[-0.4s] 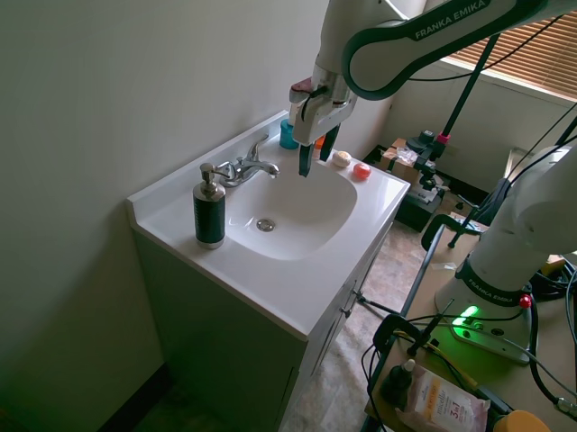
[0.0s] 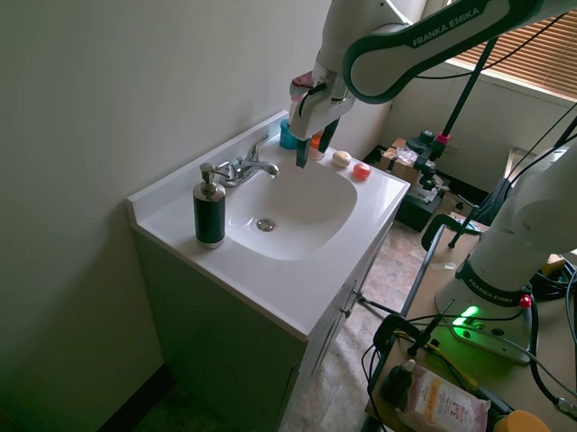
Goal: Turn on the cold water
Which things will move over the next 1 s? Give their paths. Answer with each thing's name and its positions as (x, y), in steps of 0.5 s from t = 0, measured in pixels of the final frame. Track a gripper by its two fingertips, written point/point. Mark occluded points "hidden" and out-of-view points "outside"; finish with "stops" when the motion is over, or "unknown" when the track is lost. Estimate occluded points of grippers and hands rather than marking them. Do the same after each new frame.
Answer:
gripper: (330, 152)/(311, 164) (306, 117)/(284, 128) (287, 121)/(266, 134)

